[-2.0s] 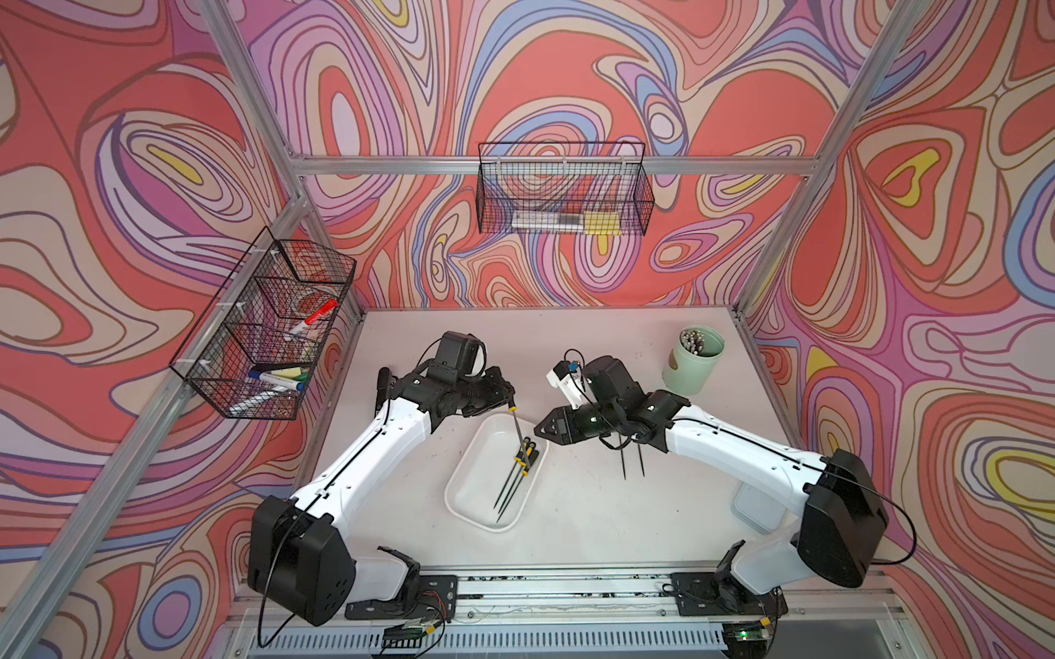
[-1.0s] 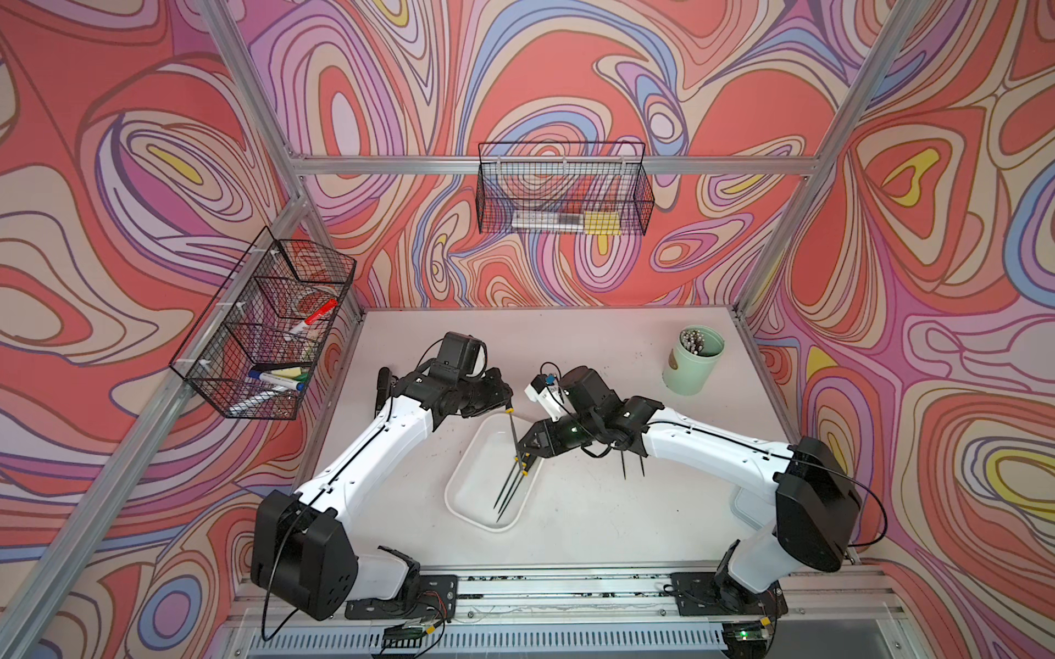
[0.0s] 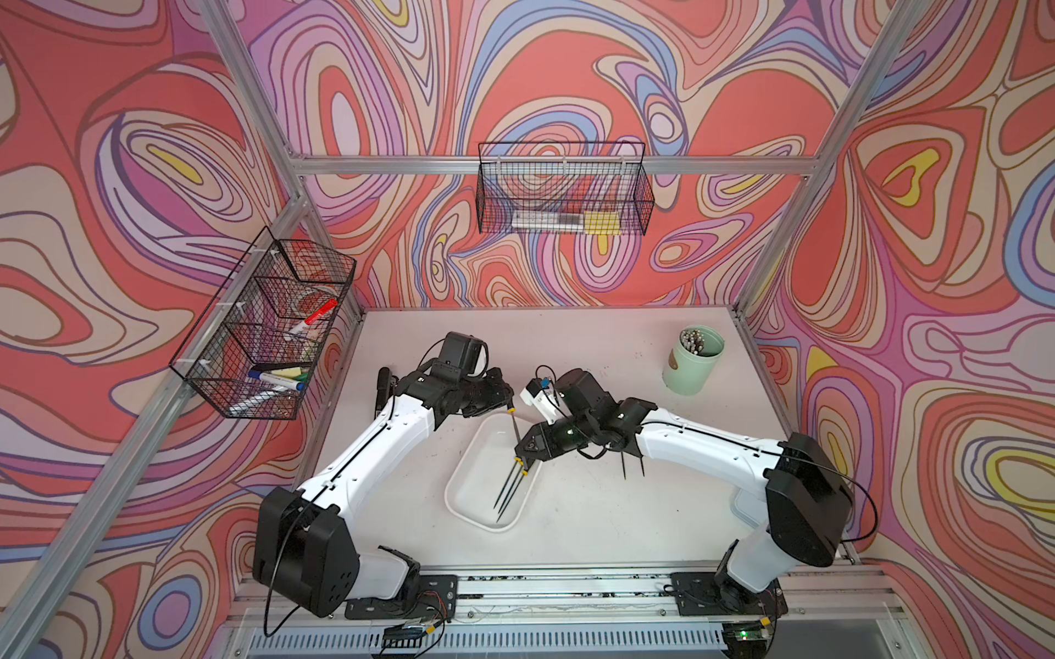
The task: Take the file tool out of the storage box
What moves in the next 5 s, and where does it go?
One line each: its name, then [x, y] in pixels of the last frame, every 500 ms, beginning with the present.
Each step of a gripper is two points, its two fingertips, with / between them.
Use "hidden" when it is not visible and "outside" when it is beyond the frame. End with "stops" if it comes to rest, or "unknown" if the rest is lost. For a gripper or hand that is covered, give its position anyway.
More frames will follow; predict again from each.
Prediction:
file with black and yellow handle: [514, 422] [516, 418] [539, 422] [568, 429] [598, 435] stops
robot's left gripper: [506, 396]/[512, 393] [504, 394]/[521, 386] [485, 398]/[522, 386] [484, 409]/[520, 400] [485, 412]/[520, 404] [485, 417]/[521, 408] [486, 420]/[522, 411] [487, 421]/[523, 413] [498, 434]/[529, 432] [506, 433]/[533, 435] [514, 434]/[537, 437]
robot's right gripper: [517, 451]/[521, 450] [521, 447]/[522, 447] [552, 445]/[554, 445] [591, 445]/[593, 445] [605, 453]/[607, 453] [605, 458]/[608, 458] [605, 458]/[608, 458] [604, 458]/[609, 458] [601, 442]/[607, 441] stops

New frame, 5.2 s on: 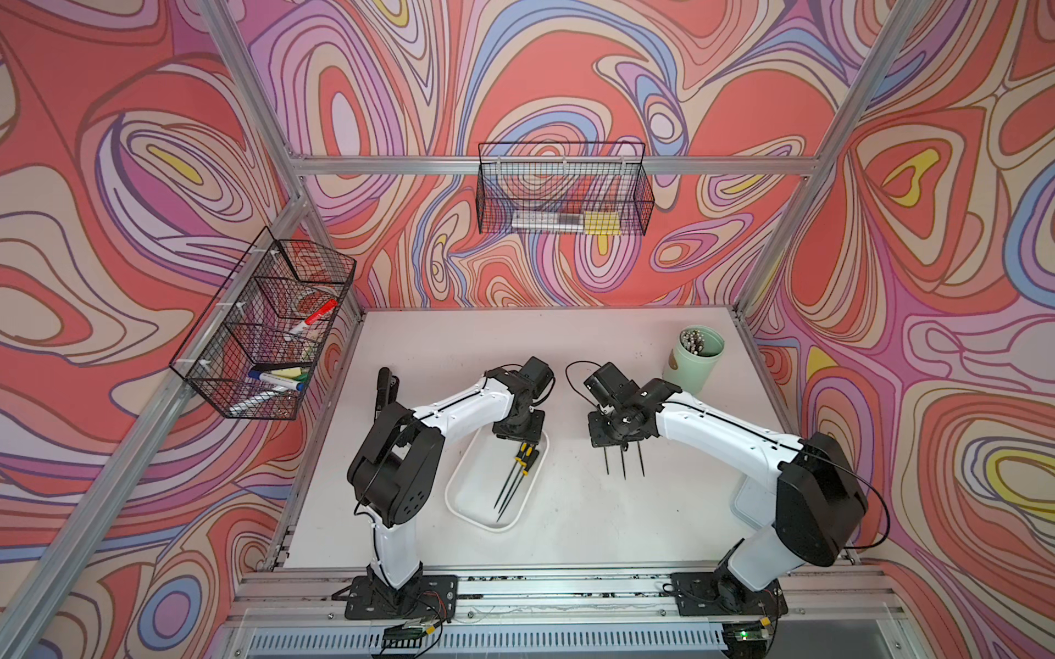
file with black and yellow handle: [511, 473] [511, 473] [510, 469] [514, 455] [517, 442] [524, 437] [529, 438] [532, 438] [535, 436] [538, 434] hidden
robot's left gripper: [515, 435]/[535, 439] [515, 440]/[530, 443] [517, 443]/[529, 445] [517, 445]/[523, 447] [516, 414]/[523, 414] [523, 406]/[530, 404] [525, 405]/[531, 402] [523, 406]/[529, 403] [522, 406]/[528, 403] [520, 404]/[526, 401] [497, 413]/[532, 401]
robot's right gripper: [601, 435]/[604, 435] [599, 435]/[601, 435] [590, 435]/[603, 433] [577, 430]/[595, 429] [555, 432]/[568, 431] [541, 440]/[551, 439] [538, 449]/[546, 448] [533, 457]/[541, 456] [532, 456]/[535, 455] [533, 454]/[535, 453] [583, 440]/[585, 440]

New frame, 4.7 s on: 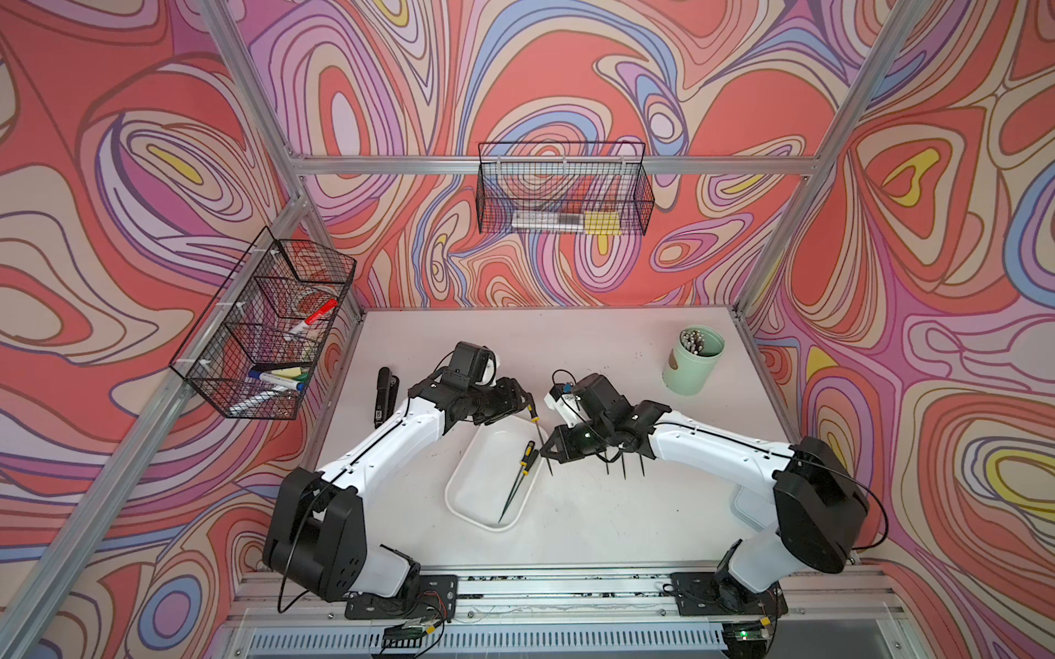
file with black and yellow handle: [539, 433] hidden [656, 430] [654, 432] stops
robot's left gripper: [512, 409]/[530, 400] [496, 412]/[532, 402] [493, 425]/[529, 416] [498, 424]/[533, 415] [498, 426]/[533, 417] [497, 431]/[532, 423] [491, 443]/[527, 436] [504, 443]/[531, 444] [513, 442]/[534, 443] [518, 446]/[536, 447] [514, 446]/[525, 447]
robot's right gripper: [543, 453]/[545, 452] [616, 439]/[619, 439] [652, 443]/[655, 443] [657, 449]/[660, 449] [656, 457]/[659, 456] [655, 457]/[660, 457] [654, 444]/[662, 444] [623, 421]/[646, 422] [605, 421]/[637, 425] stops

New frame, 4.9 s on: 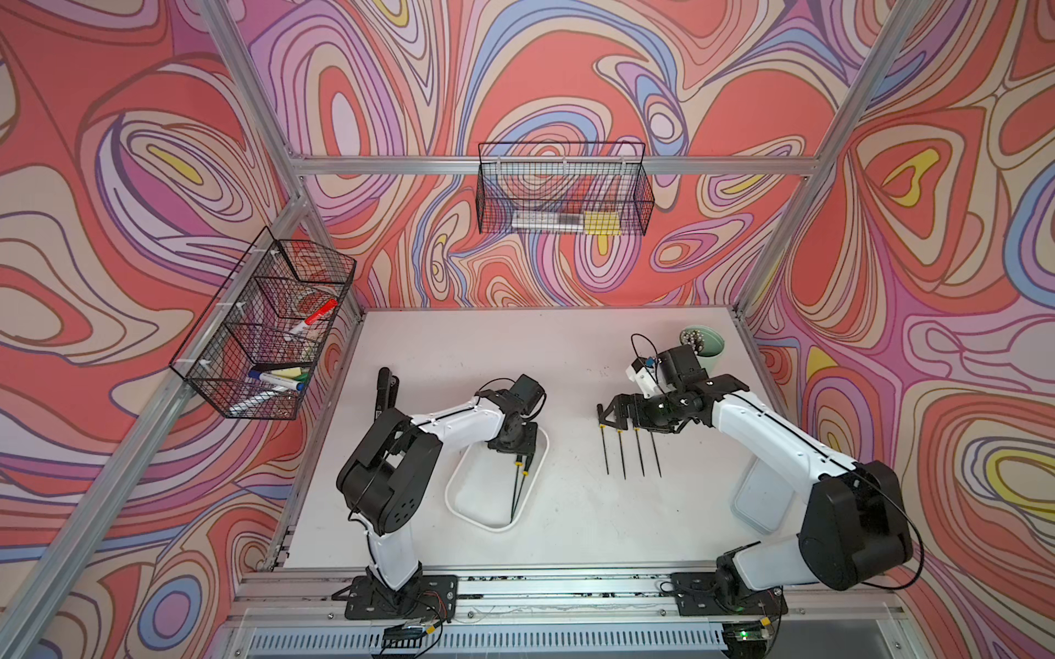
file with black and yellow handle: [516, 478] [509, 476] [513, 458] [514, 446] [514, 444] [513, 441] [519, 436] [553, 434] [588, 435] stops
robot's left gripper: [515, 446]/[527, 447] [514, 446]/[521, 447] [508, 421]/[515, 419] [504, 415]/[509, 412] [501, 410]/[506, 406] [498, 408]/[503, 404] [492, 410]/[506, 401] [478, 425]/[512, 410] [479, 429]/[514, 418] stops
robot's right gripper: [603, 420]/[635, 424] [599, 423]/[627, 427] [564, 434]/[586, 432] [527, 448]/[543, 446] [516, 455]/[525, 454] [514, 456]/[518, 455] [518, 454]/[520, 454] [565, 438]/[567, 437] [583, 450]/[586, 450] stops

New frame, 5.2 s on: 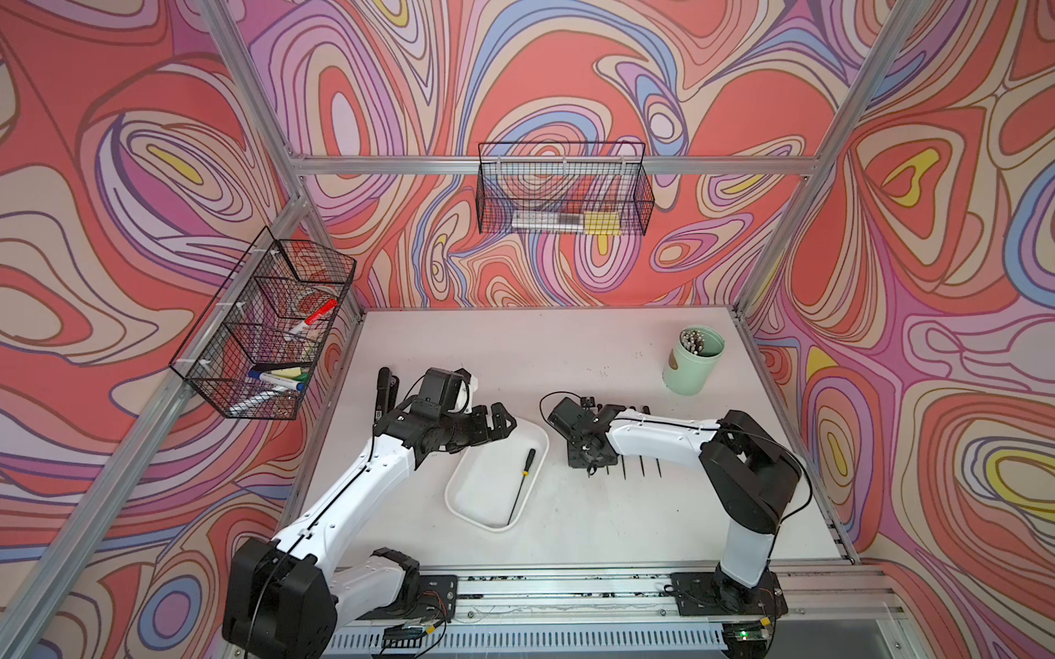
file with black and yellow handle: [521, 486] [521, 486] [521, 486] [521, 486] [519, 485] [520, 473] [523, 455] [534, 437] [549, 428] stops
robot's left gripper: [480, 435]/[515, 424] [490, 448]/[523, 443] [503, 457]/[521, 458] [519, 453]/[536, 455] [529, 457]/[539, 459] [524, 449]/[531, 451] [518, 417]/[524, 416] [525, 399]/[530, 398] [543, 388]/[547, 387] stops
robot's right gripper: [586, 456]/[592, 456] [586, 453]/[593, 452] [582, 418]/[594, 417] [583, 424]/[599, 424] [585, 429]/[601, 429] [587, 430]/[603, 430] [573, 435]/[584, 435] [557, 437]/[564, 435] [553, 434]/[556, 433] [552, 433]/[553, 432] [555, 441]/[555, 441]

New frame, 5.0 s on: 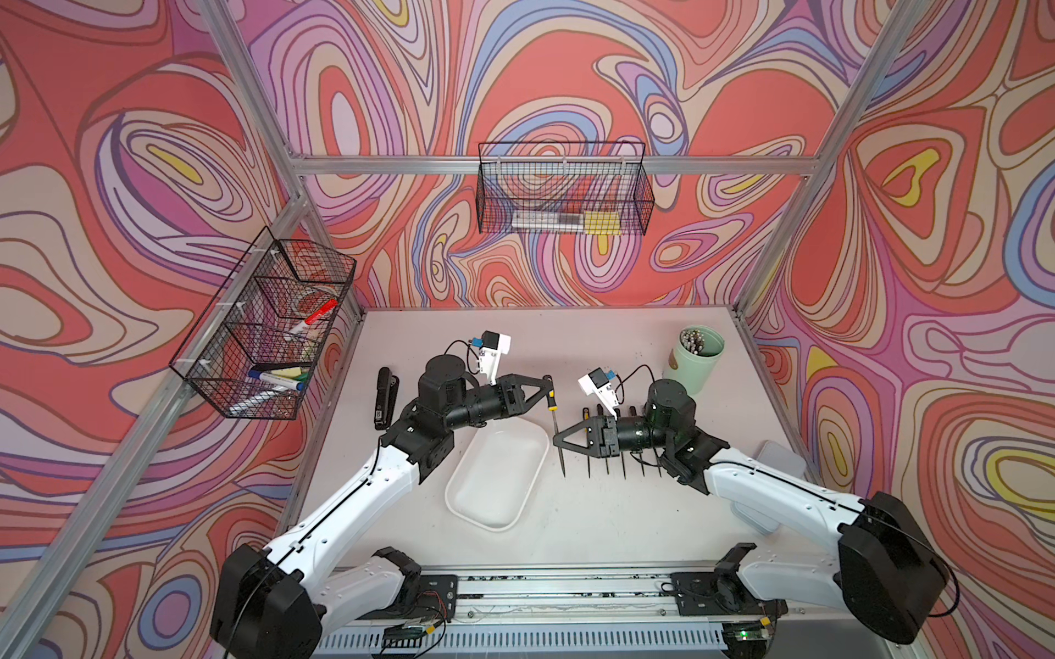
file with black and yellow handle: [556, 425] [554, 423] [552, 422] [552, 421] [551, 420] [557, 412] [573, 401] [584, 417] [582, 435] [577, 441] [575, 444]
robot's left gripper: [548, 387]/[551, 386] [544, 384]/[547, 383] [543, 383]/[545, 381] [542, 382]/[545, 381] [542, 381]/[545, 380] [536, 382]/[547, 377] [492, 390]/[527, 383] [460, 421]/[501, 415] stops
robot's right gripper: [555, 441]/[555, 440] [557, 445]/[557, 444] [558, 447]/[557, 447] [555, 450]/[555, 450] [554, 452]/[553, 452] [552, 449]/[552, 449] [579, 425]/[581, 425] [588, 442]/[590, 442] [580, 456]/[582, 456] [576, 462]/[578, 462] [575, 465]/[577, 465]

